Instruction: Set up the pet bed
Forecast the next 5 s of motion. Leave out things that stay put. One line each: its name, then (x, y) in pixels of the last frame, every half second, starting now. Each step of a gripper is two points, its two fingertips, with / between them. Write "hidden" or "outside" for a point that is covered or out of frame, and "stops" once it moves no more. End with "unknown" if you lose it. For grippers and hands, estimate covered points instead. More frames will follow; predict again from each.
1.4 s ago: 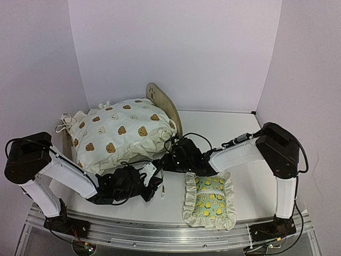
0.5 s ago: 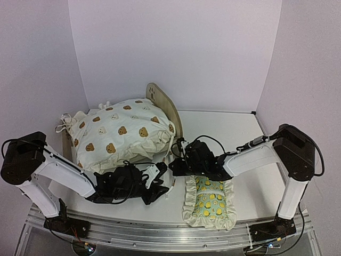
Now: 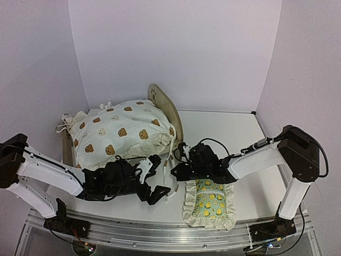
robot's left gripper: (155, 173)/(169, 189) (150, 178)/(164, 187) (159, 187)/(171, 194) (161, 191)/(170, 198) (163, 197)/(165, 198) (169, 194)/(169, 194) (196, 187)/(196, 187) (182, 181)/(197, 192) (168, 186)/(181, 195) (165, 193)/(174, 199) (171, 193)/(171, 193)
robot's right gripper: (172, 172)/(172, 172) (171, 179)/(174, 178) (175, 185)/(179, 185) (176, 185)/(183, 184) (173, 182)/(180, 182) (185, 171)/(194, 170) (203, 167)/(214, 166) (203, 173)/(214, 171) (193, 171)/(204, 169) stops

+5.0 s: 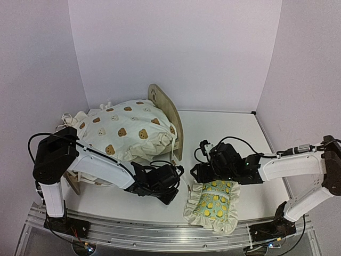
robot's left gripper: (171, 193)/(171, 193) (176, 182)/(176, 182) (171, 181)/(180, 187) (174, 188)/(175, 189) (177, 187)/(177, 187) (185, 166)/(185, 166) (180, 159)/(180, 159) (182, 161)/(182, 161) stops
robot's right gripper: (192, 172)/(203, 169) (195, 167)/(206, 165) (199, 167)/(210, 166) (201, 168)/(211, 167) (202, 167)/(212, 166) (201, 166)/(211, 165) (190, 176)/(200, 173) (178, 168)/(188, 163) (176, 167)/(185, 163) (177, 163)/(183, 160) (176, 161)/(181, 159)

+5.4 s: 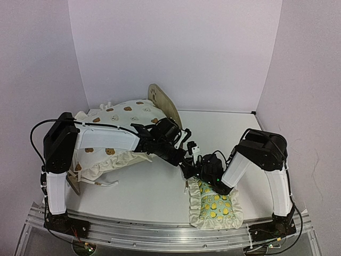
robot's left gripper: (183, 161)/(183, 161) (182, 156)/(182, 156) (179, 151)/(180, 151) (174, 143)/(186, 148) (159, 135)/(171, 138) (156, 155)/(166, 159) (164, 154)/(173, 161) (166, 154)/(174, 156) (171, 152)/(177, 153) (178, 150)/(178, 150) (173, 149)/(181, 153)
robot's right gripper: (178, 160)/(180, 159) (180, 163)/(180, 163) (179, 163)/(179, 163) (180, 166)/(180, 166) (178, 164)/(178, 164) (179, 158)/(179, 158) (184, 158)/(184, 158) (185, 161)/(185, 161) (184, 162)/(184, 162) (183, 165)/(183, 165) (181, 164)/(181, 164)

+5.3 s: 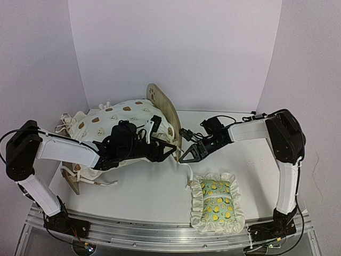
robot's left gripper: (166, 143)/(175, 148) (157, 154)/(162, 157) (165, 154)/(170, 157) (172, 151)/(178, 155) (171, 148)/(179, 157) (175, 148)/(181, 156) (176, 146)/(183, 156) (180, 147)/(185, 153) (182, 151)/(182, 151) (175, 152)/(175, 152) (171, 152)/(171, 152)

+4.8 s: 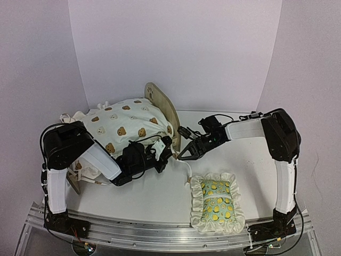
robot's left gripper: (173, 151)/(173, 151) (170, 151)/(170, 151) (171, 149)/(171, 149) (172, 147)/(172, 147) (167, 143)/(167, 143) (165, 133)/(165, 133) (156, 112)/(156, 112) (156, 115)/(156, 115) (145, 150)/(157, 160) (90, 132)/(113, 133) (82, 138)/(105, 139)
robot's right gripper: (178, 159)/(178, 159) (179, 161)/(179, 164) (182, 174)/(184, 176) (180, 176)/(180, 176) (182, 174)/(182, 174) (187, 168)/(187, 168) (187, 167)/(187, 167) (186, 165)/(188, 166) (188, 149)/(196, 152) (177, 142)/(188, 141) (175, 132)/(186, 130)

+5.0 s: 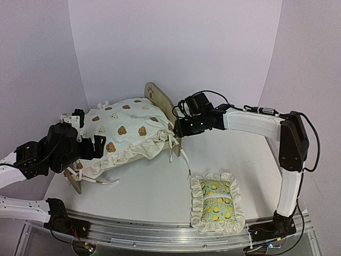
wooden pet bed frame: (122, 135) (133, 133) (144, 131) (144, 131) (144, 131) (146, 132) (163, 136) (186, 132) (189, 131) (200, 127) (212, 124)
white bear-print cushion: (120, 132) (132, 129) (143, 126) (143, 126) (143, 126) (148, 125) (168, 126) (192, 121) (194, 120) (202, 119) (210, 116)
ruffled lemon-print pillow: (216, 203) (216, 203) (216, 203) (216, 203) (216, 203) (216, 203) (219, 203) (232, 205) stops
robot's left gripper: (82, 138)/(105, 139) (85, 140)/(108, 142) (82, 134)/(106, 135) (86, 136)/(110, 138) (73, 130)/(96, 128) (77, 132)/(100, 131) (90, 134)/(113, 136) (102, 128)/(123, 130) (117, 146)/(134, 147) (146, 156)/(160, 161) (179, 168)/(192, 175)
robot's right gripper: (175, 131)/(186, 129) (186, 114)/(196, 113) (198, 113)/(210, 116) (142, 153)/(154, 146) (108, 175)/(119, 167) (128, 171)/(129, 170) (183, 175)/(184, 173) (209, 167)/(226, 156) (213, 163)/(230, 155) (219, 162)/(236, 156) (226, 155)/(245, 154)

